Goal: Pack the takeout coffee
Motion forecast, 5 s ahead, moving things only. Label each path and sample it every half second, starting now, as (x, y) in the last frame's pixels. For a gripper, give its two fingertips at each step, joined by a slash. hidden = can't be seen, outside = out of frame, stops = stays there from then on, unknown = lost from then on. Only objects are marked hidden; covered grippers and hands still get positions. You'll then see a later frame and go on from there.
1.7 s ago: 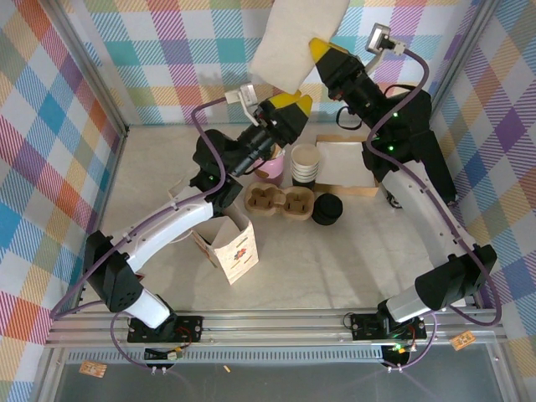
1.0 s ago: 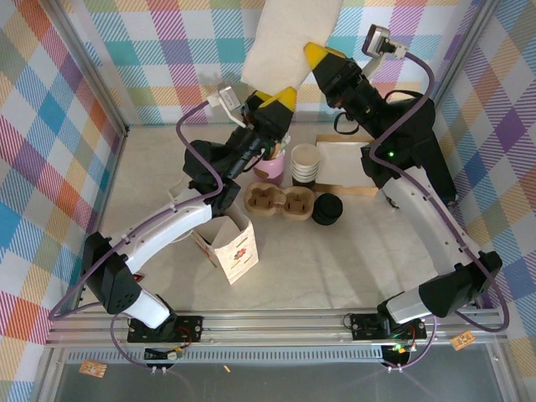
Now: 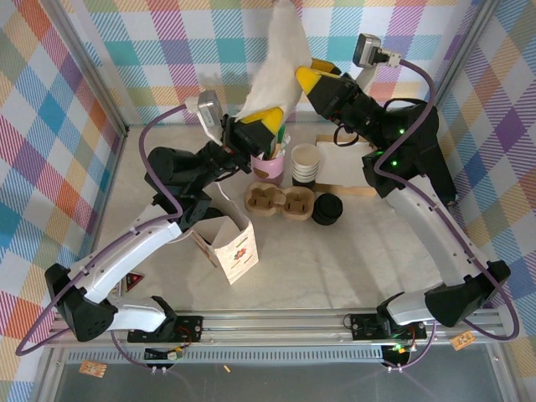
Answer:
white paper napkin: (279, 72) (275, 85) (272, 97) (275, 106) (278, 114) (262, 124) (243, 150) (219, 189) (212, 209) (214, 206) (217, 203)
robot's left gripper: (280, 110)/(280, 110) (264, 125)/(264, 125) (256, 132)/(256, 133) (258, 139)/(258, 139) (257, 155)/(257, 155) (245, 159)/(245, 167) (134, 177)/(152, 180) (139, 184)/(161, 185) stops
robot's right gripper: (300, 71)/(297, 63) (305, 77)/(301, 72) (305, 87)/(302, 83) (306, 105)/(296, 94) (307, 110)/(299, 100) (302, 107)/(301, 106) (248, 125)/(248, 124) (214, 168)/(214, 168) (218, 187)/(218, 187) (218, 184)/(218, 184) (223, 177)/(223, 177)

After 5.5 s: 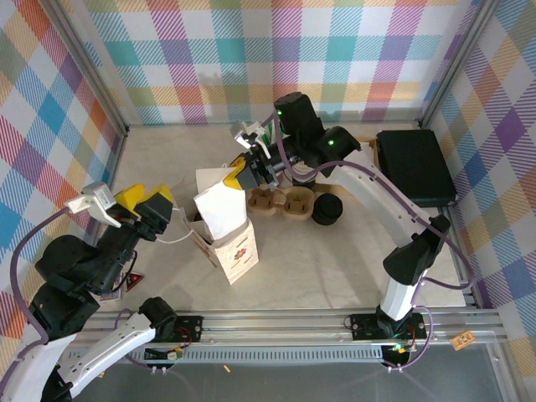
white paper napkin: (220, 204) (222, 215) (222, 224) (225, 233) (226, 235) (226, 235) (226, 235) (226, 235) (226, 236) (229, 237) (231, 239)
robot's left gripper: (144, 184)/(167, 185) (146, 185)/(169, 185) (147, 185)/(169, 186) (146, 186)/(169, 186) (116, 179)/(146, 170) (107, 218)/(131, 203) (133, 201)/(160, 190) (146, 192)/(173, 184) (148, 183)/(177, 178) (155, 191)/(183, 187) (162, 198)/(189, 195)
robot's right gripper: (226, 184)/(226, 184) (228, 200)/(228, 200) (228, 210)/(227, 207) (226, 223)/(222, 210) (282, 162)/(293, 151) (366, 187)/(385, 187) (354, 200)/(372, 197) (349, 196)/(366, 192) (349, 194)/(368, 191) (349, 193)/(371, 190) (351, 192)/(377, 190)

